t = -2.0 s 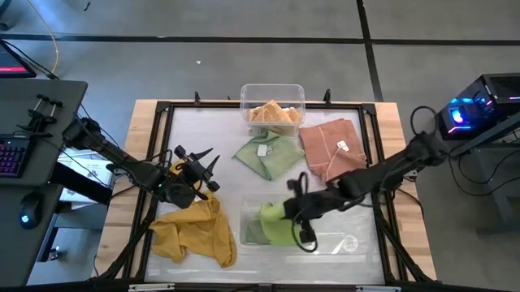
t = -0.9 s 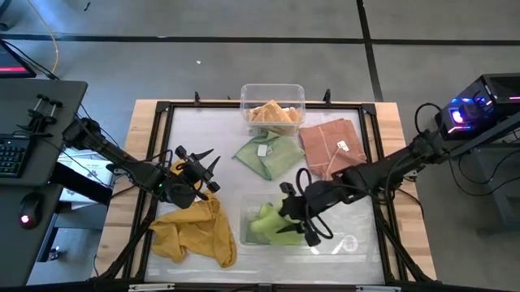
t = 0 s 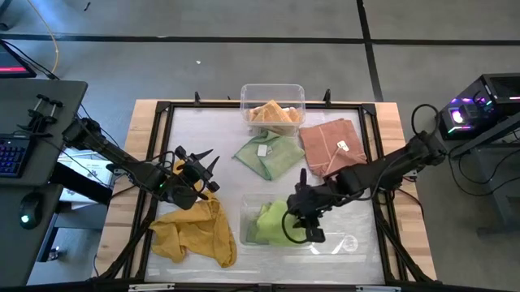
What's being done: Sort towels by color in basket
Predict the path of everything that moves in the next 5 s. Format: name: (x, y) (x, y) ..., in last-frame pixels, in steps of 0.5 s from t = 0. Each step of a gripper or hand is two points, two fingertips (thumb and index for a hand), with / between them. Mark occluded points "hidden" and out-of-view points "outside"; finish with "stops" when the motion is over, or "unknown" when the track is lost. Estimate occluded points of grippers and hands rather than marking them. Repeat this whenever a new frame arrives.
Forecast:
pale green towel: (269, 155) (269, 155) (269, 155) (269, 155) (269, 155) (269, 155) (269, 155) (268, 154) (267, 152) (286, 150) (294, 181)
robot's left gripper: (213, 150)/(218, 155) (213, 150)/(219, 155) (213, 150)/(219, 155) (213, 150)/(218, 155) (213, 150)/(219, 156) (216, 151)/(221, 157) (220, 148)/(225, 153) (222, 141)/(227, 146) (225, 144)/(230, 149) stops
robot's right gripper: (294, 227)/(293, 221) (287, 220)/(286, 212) (278, 225)/(275, 218) (276, 222)/(273, 215) (270, 234)/(266, 228) (281, 206)/(277, 199) (293, 162)/(294, 156) (283, 164)/(285, 153) (283, 162)/(283, 161) (300, 146)/(301, 145) (309, 170)/(309, 169)

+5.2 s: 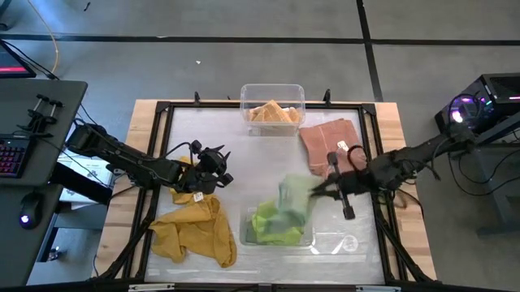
pale green towel: (294, 202) (279, 212) (272, 217) (272, 220) stops
robot's left gripper: (225, 146)/(229, 151) (225, 146)/(230, 151) (234, 164)/(238, 171) (235, 187)/(237, 194) (234, 188)/(236, 196) (234, 188)/(236, 195) (234, 188)/(236, 195) (231, 187)/(233, 194) (231, 186)/(233, 194) (212, 176)/(215, 182) (189, 169)/(196, 173)
robot's right gripper: (309, 192)/(308, 191) (284, 213)/(284, 213) (274, 222)/(272, 215) (275, 233)/(273, 225) (268, 226)/(268, 220) (273, 221)/(273, 215) (269, 225)/(270, 219) (275, 209)/(277, 203) (274, 221)/(276, 216) (275, 211)/(276, 205) (248, 231)/(247, 224)

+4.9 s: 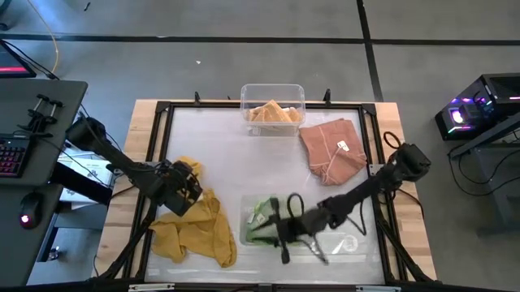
small mustard yellow towel: (186, 179) (200, 181) (213, 179) (220, 177) (221, 179) (265, 107) (266, 105) (270, 102) stops
robot's left gripper: (192, 169)/(197, 174) (198, 172)/(200, 175) (224, 174)/(224, 174) (228, 178)/(228, 178) (226, 175)/(228, 179) (215, 165)/(221, 174) (205, 148)/(213, 155) (197, 137)/(206, 141) (207, 142)/(215, 148) (214, 179)/(217, 187) (199, 216)/(199, 223)
robot's right gripper: (251, 238)/(250, 231) (248, 204)/(248, 194) (241, 185)/(242, 176) (234, 187)/(234, 178) (236, 174)/(236, 173) (279, 104)/(279, 104) (277, 96)/(278, 95) (280, 109)/(284, 102) (268, 115)/(271, 111) (257, 118)/(259, 111) (270, 187)/(268, 179)

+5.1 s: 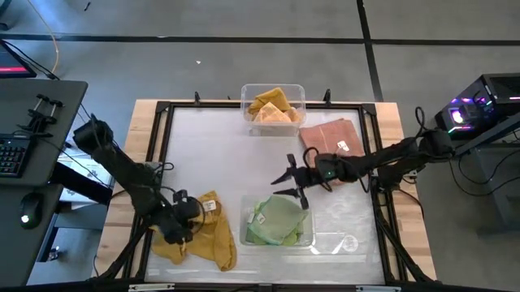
large mustard yellow towel: (197, 231) (203, 211) (209, 191) (214, 170) (217, 162) (216, 162) (216, 163) (221, 169) (226, 174) (231, 178) (230, 178)
robot's left gripper: (197, 215)/(198, 222) (208, 177)/(208, 177) (201, 142)/(201, 142) (202, 157)/(202, 157) (201, 154)/(201, 154) (205, 154)/(205, 154) (206, 154)/(206, 154) (205, 155)/(209, 158) (201, 158)/(206, 163) (206, 171)/(210, 176) (227, 174)/(228, 182)
robot's right gripper: (272, 192)/(270, 184) (273, 189)/(272, 181) (272, 187)/(272, 179) (272, 185)/(272, 177) (268, 176)/(268, 167) (231, 169)/(233, 152) (210, 168)/(213, 153) (219, 154)/(219, 154) (237, 160)/(237, 160) (233, 158)/(233, 153) (225, 162)/(225, 162)

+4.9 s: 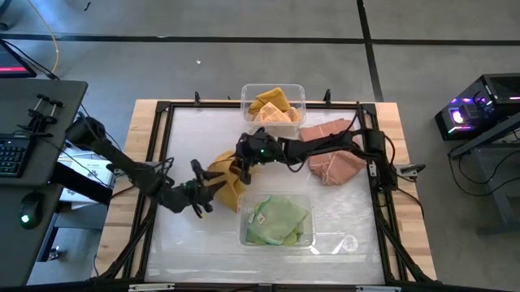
large mustard yellow towel: (230, 178) (230, 179) (227, 170) (224, 161) (221, 155) (219, 160) (256, 108) (268, 100) (271, 101) (273, 104) (274, 105)
robot's left gripper: (224, 174)/(226, 181) (227, 161)/(229, 173) (227, 165)/(228, 166) (216, 149)/(216, 149) (216, 145)/(216, 145) (215, 148)/(216, 150) (218, 147)/(222, 157) stops
robot's right gripper: (225, 162)/(225, 161) (226, 172)/(226, 172) (228, 166)/(228, 159) (232, 162)/(233, 154) (228, 159)/(231, 144) (220, 160)/(221, 156) (267, 99)/(268, 98) (273, 93)/(274, 92) (284, 105)/(289, 98) (263, 103)/(264, 101) (268, 102)/(269, 101)

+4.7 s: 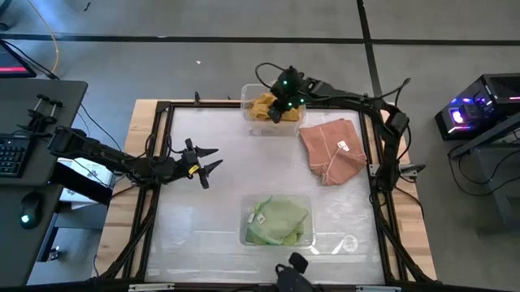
salmon pink towel: (333, 151) (333, 151) (333, 151) (333, 151) (333, 151) (333, 151) (333, 151) (325, 152) (307, 154) (289, 118) (270, 108)
human hand: outside (305, 282)/(315, 276) outside outside outside outside outside outside outside outside (286, 282)/(293, 274)
robot's right gripper: (269, 107)/(269, 107) (273, 87)/(273, 87) (280, 90)/(281, 89) (282, 109)/(282, 108) (286, 109)/(287, 108) (322, 152)/(324, 150) (319, 158)/(327, 152) (326, 162)/(329, 160) (310, 153)/(310, 153) (293, 104)/(294, 104) (266, 96)/(266, 96)

